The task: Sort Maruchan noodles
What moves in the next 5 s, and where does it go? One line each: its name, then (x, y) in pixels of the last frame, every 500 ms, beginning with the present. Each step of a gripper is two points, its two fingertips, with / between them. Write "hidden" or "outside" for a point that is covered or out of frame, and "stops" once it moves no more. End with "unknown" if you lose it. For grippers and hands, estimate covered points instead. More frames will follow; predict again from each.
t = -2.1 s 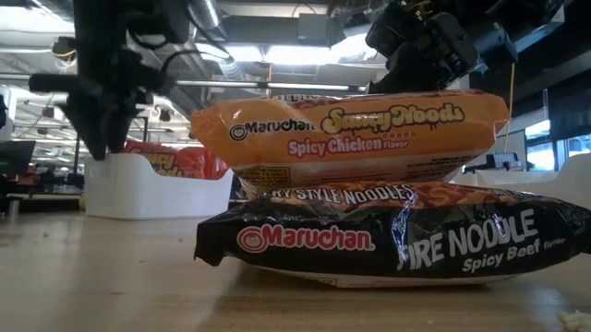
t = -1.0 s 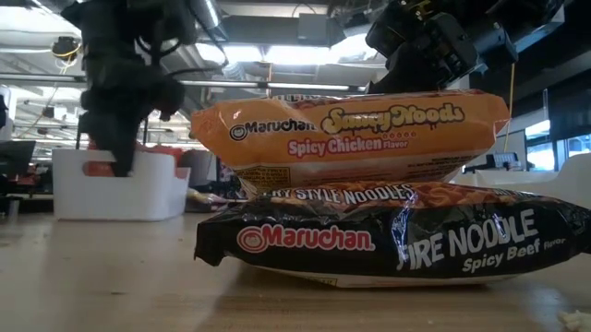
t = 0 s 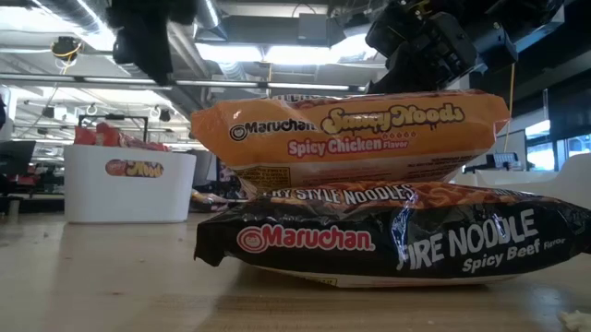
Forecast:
red Saucy Noods packet: (121, 169) (121, 169) (121, 169) (127, 164) (123, 166) (122, 167) (123, 166) (128, 143) (137, 128) (138, 136) (132, 150)
robot's left gripper: (166, 84)/(170, 73) (125, 109)/(137, 105) (112, 141)/(124, 139) (130, 139)/(145, 129) (121, 145)/(135, 143) (111, 162)/(123, 163) (124, 166)/(128, 167) (131, 138)/(132, 138) (140, 121)/(140, 121) (136, 132)/(136, 132) (128, 148)/(127, 149)
robot's right gripper: (350, 113)/(339, 126) (347, 109)/(337, 123) (346, 107)/(336, 121) (344, 104)/(334, 118) (344, 104)/(334, 118) (344, 104)/(334, 118) (344, 104)/(334, 118) (345, 105)/(335, 119) (345, 105)/(335, 119) (344, 121)/(334, 132) (342, 128)/(332, 139)

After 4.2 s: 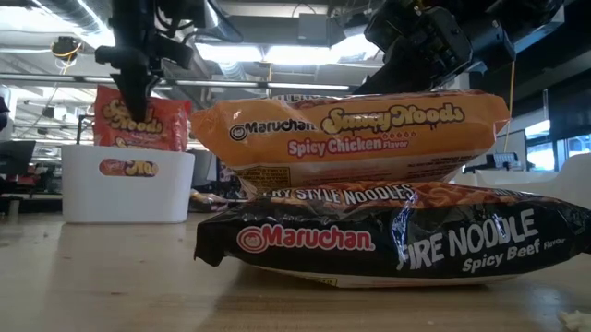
red Saucy Noods packet: (127, 171) (128, 171) (130, 171) (132, 171) (132, 171) (132, 171) (133, 171) (133, 171) (134, 170) (134, 164) (137, 141)
red Saucy Noods packet: (141, 127) (135, 141) (130, 156) (124, 170) stops
robot's left gripper: (143, 121)/(142, 121) (134, 137)/(133, 138) (126, 155)/(126, 156) (120, 166)/(118, 168) (127, 129)/(128, 131) (131, 112)/(146, 107) (111, 135)/(126, 134) (120, 151)/(135, 151) (136, 158)/(148, 156) (144, 157)/(144, 157) (146, 131)/(147, 131)
robot's right gripper: (345, 105)/(335, 119) (342, 128)/(333, 139) (342, 127)/(332, 138) (341, 126)/(332, 138) (341, 126)/(332, 138) (342, 134)/(328, 138) (342, 152)/(329, 156) stops

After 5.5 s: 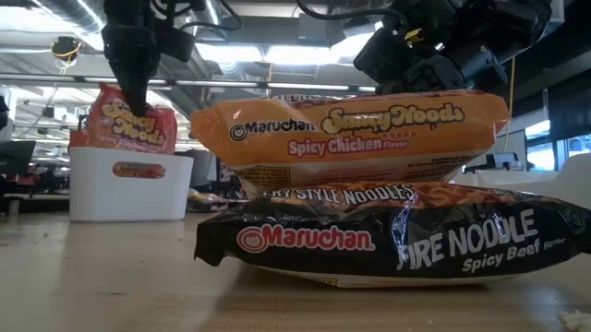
white plastic bin with handle slot: (130, 184) (111, 184) (120, 184) (121, 184) (91, 184) stops
red Saucy Noods packet: (131, 127) (112, 144) (118, 148) (118, 158) (100, 176) stops
red Saucy Noods packet: (120, 170) (118, 166) (119, 167) (117, 170) (108, 173) stops
robot's left gripper: (141, 116)/(141, 116) (123, 132)/(123, 132) (133, 136)/(133, 136) (122, 145)/(122, 145) (109, 150)/(101, 154) (141, 131)/(143, 129) (261, 82)/(260, 70) (282, 98)/(280, 88) (280, 110)/(280, 100) (277, 106)/(276, 95) (277, 107)/(276, 96)
robot's right gripper: (343, 152)/(330, 157) (342, 151)/(330, 156) (339, 145)/(327, 151) (341, 144)/(327, 151) (341, 142)/(327, 149) (340, 141)/(327, 150) (372, 122)/(360, 138) (558, 4)/(525, 62) outside outside outside

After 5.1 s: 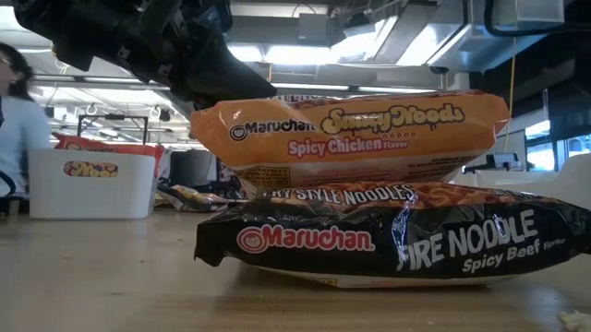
red Saucy Noods packet: hidden hidden hidden hidden (573, 197) (573, 199) (573, 199) (573, 199) (573, 199) (578, 172) (577, 155)
white plastic bin: (534, 191) (534, 191) (534, 191) (534, 191) (534, 191) (534, 191) (530, 188) (524, 180) (523, 173) (523, 166) (523, 173)
robot's right gripper: outside outside outside outside (577, 32)/(577, 32) outside/(583, 115) outside outside outside outside outside

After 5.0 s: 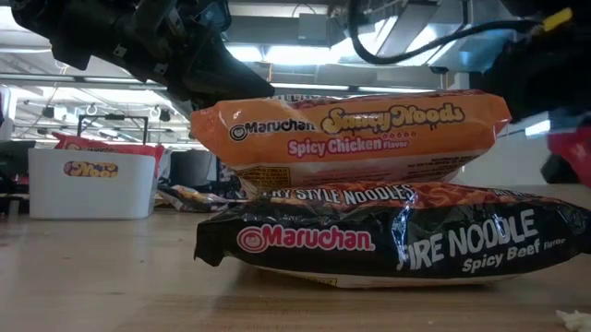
red Saucy Noods packet: (577, 155) (507, 114) (429, 82) (339, 92) (319, 129) (319, 125) (316, 125) (313, 123) (319, 86) (325, 41) (324, 36)
white plastic bin: (523, 173) (525, 184) (526, 193) stops
robot's left gripper: (275, 106)/(274, 95) (275, 106)/(274, 95) (264, 73)/(263, 59) (263, 56)/(266, 42) (271, 112)/(276, 101) (280, 142)/(283, 132) (281, 143)/(283, 135) (281, 141)/(282, 134) (291, 114)/(291, 107) (304, 48)/(306, 34) (304, 32)/(306, 16)
robot's right gripper: outside outside (407, 68)/(397, 80) (325, 104)/(324, 108) (318, 150)/(318, 150) (295, 142)/(296, 142) (289, 140)/(289, 141) (339, 114)/(331, 125) (390, 102)/(377, 115) (370, 59)/(355, 82) (342, 23)/(333, 46)

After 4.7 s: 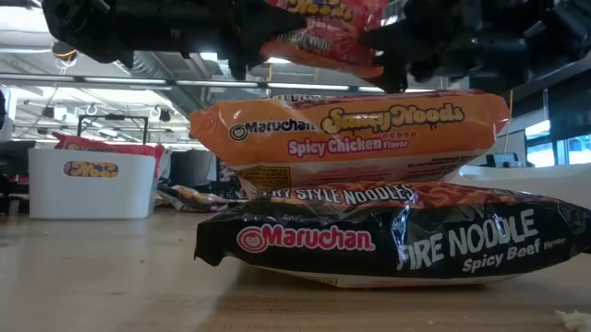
red Saucy Noods packet: (326, 26) (323, 43) (320, 59) (307, 82) (295, 97) (294, 102) (295, 105) (292, 112) (287, 98) (286, 96) (285, 84)
robot's left gripper: (304, 37)/(306, 23) (304, 32)/(306, 16) (290, 42)/(292, 20) (285, 42)/(288, 17) (301, 77)/(305, 52) (296, 110)/(302, 91) (286, 112)/(292, 98) (290, 128)/(296, 113) (284, 106)/(289, 93) (286, 107)/(286, 90) (290, 111)/(292, 93)
robot's right gripper: (356, 39)/(343, 64) (339, 28)/(333, 41) (339, 61)/(335, 70) (331, 104)/(328, 110) (317, 105)/(315, 111) (319, 102)/(316, 110) (317, 102)/(315, 109) (314, 100)/(311, 107) (310, 95)/(308, 102) (311, 96)/(309, 103) (308, 77)/(305, 85)

